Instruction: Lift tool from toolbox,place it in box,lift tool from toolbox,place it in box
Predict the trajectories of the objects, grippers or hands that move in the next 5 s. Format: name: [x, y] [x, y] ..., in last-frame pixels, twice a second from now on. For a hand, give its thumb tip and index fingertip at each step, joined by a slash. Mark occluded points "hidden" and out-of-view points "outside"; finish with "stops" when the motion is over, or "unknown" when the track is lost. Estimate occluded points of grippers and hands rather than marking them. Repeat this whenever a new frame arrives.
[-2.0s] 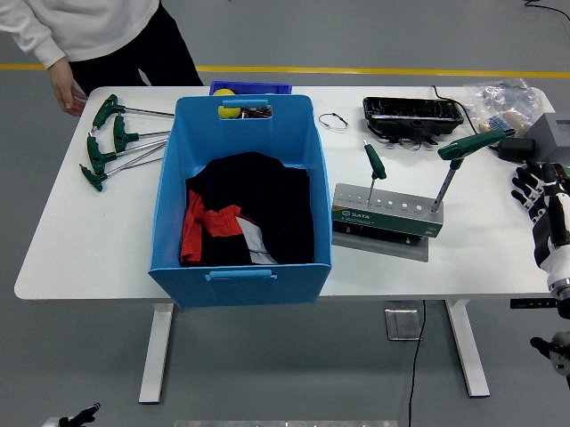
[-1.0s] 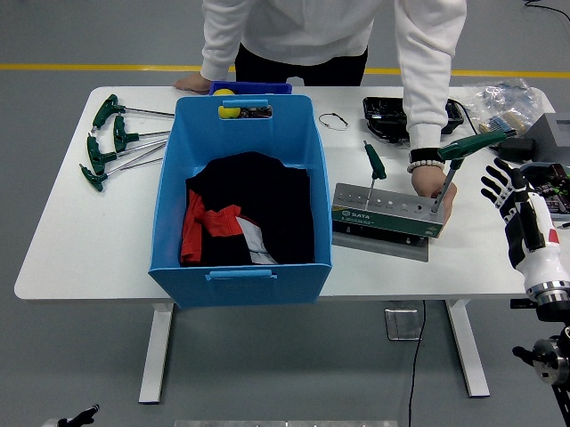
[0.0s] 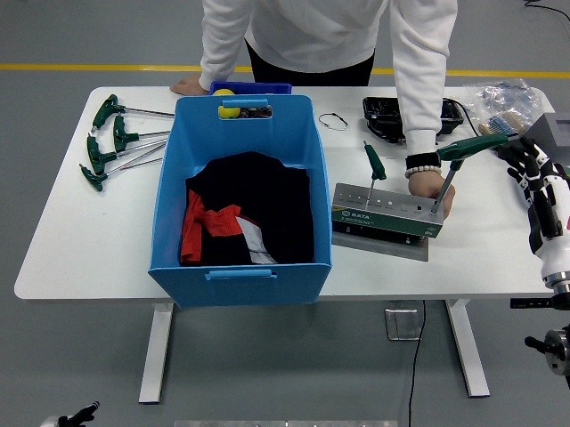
right robot hand: [526, 156]/[520, 140] [462, 157]/[485, 102] [460, 180]/[460, 102] [440, 183]/[438, 122] [441, 177]/[453, 134] [440, 175]/[462, 135] [441, 178]/[463, 133] [436, 177]/[461, 134] [433, 179]/[462, 135] [430, 169]/[460, 130] [430, 161]/[458, 126]

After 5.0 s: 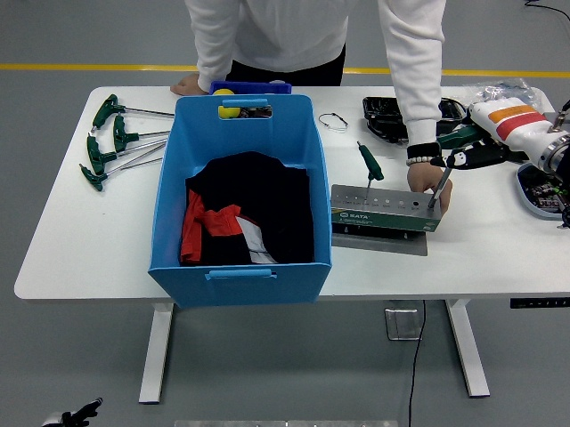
large green T-handle hex key: [457, 158] [458, 148] [464, 131] [472, 105] [470, 88] [448, 76] [358, 106] [303, 127] [287, 159] [272, 180] [257, 197]
right robot hand: [430, 161]/[458, 126] [432, 152]/[463, 110] [444, 131]/[476, 87] [455, 96]/[490, 59] [454, 74]/[490, 42] [431, 64]/[468, 30] [340, 94]/[375, 52] [288, 117]/[317, 80] [273, 153]/[293, 116] [262, 180]/[270, 140] [251, 197]/[244, 155]
human hand on the left: [198, 93]/[171, 88] [198, 93]/[171, 88] [200, 78]/[187, 86] [213, 53]/[201, 67] [199, 66]/[189, 73] [208, 91]/[187, 89] stops
human hand on the right: [419, 193]/[441, 215] [367, 134]/[385, 148] [392, 62]/[397, 74] [382, 67]/[384, 75] [347, 127]/[357, 147] [330, 183]/[351, 193] stops

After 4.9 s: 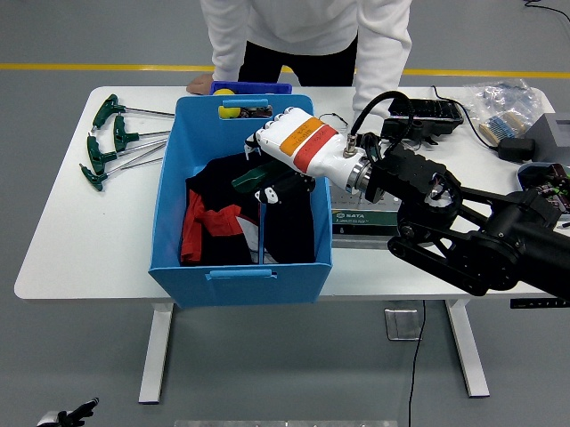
large green T-handle hex key: [260, 197] [244, 201] stops
right robot hand: [255, 197]/[247, 156] [237, 197]/[232, 153] [287, 173]/[287, 134] [346, 141]/[361, 105] [363, 159]/[379, 123] [383, 138]/[390, 126] [394, 152]/[394, 164] [393, 156]/[387, 178] [383, 156]/[377, 180] [376, 149]/[369, 175] [367, 146]/[362, 174]

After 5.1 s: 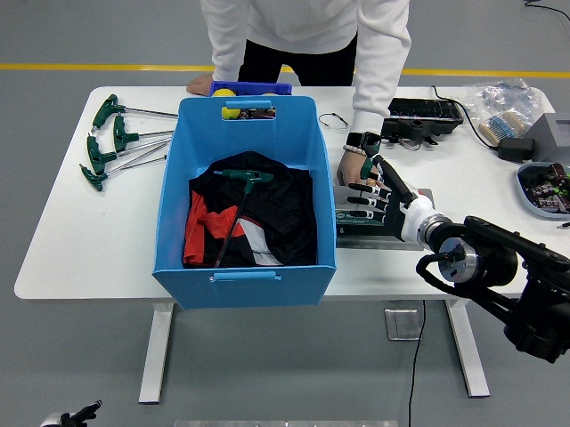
small green T-handle hex key: [366, 173] [361, 174] [358, 174] [358, 160] [350, 142] [326, 128] [265, 155] [235, 198] [218, 174] [226, 239] [227, 252]
right robot hand: [365, 146]/[361, 173] [367, 153]/[350, 169] [354, 140]/[345, 166] [360, 120]/[343, 147] [359, 93]/[331, 121] [332, 74]/[301, 106] [259, 108]/[241, 137] [210, 185]/[223, 177] [190, 210]/[208, 173] [205, 232]/[211, 175] [239, 207]/[242, 153]
human hand on the left: [207, 93]/[187, 89] [207, 93]/[187, 89] [201, 83]/[187, 90] [182, 74]/[178, 80] [188, 41]/[180, 48] [236, 29]/[226, 36] outside [100, 23]/[88, 35] outside outside outside
human hand on the right: [338, 185]/[353, 195] [337, 181]/[350, 191] [361, 109]/[370, 121] [321, 11]/[324, 15] outside outside outside outside outside outside outside

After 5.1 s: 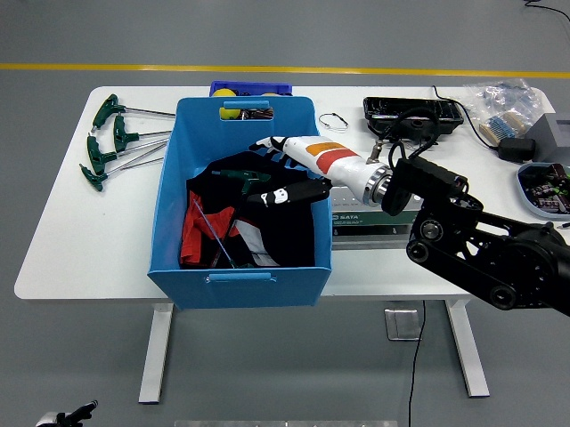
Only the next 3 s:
right robot hand: [247, 199]/[249, 148] [331, 141]/[339, 106] [429, 115]/[437, 95] [481, 131]/[482, 127] [499, 157]/[490, 162] [498, 165]/[491, 160] [495, 154]/[484, 165]

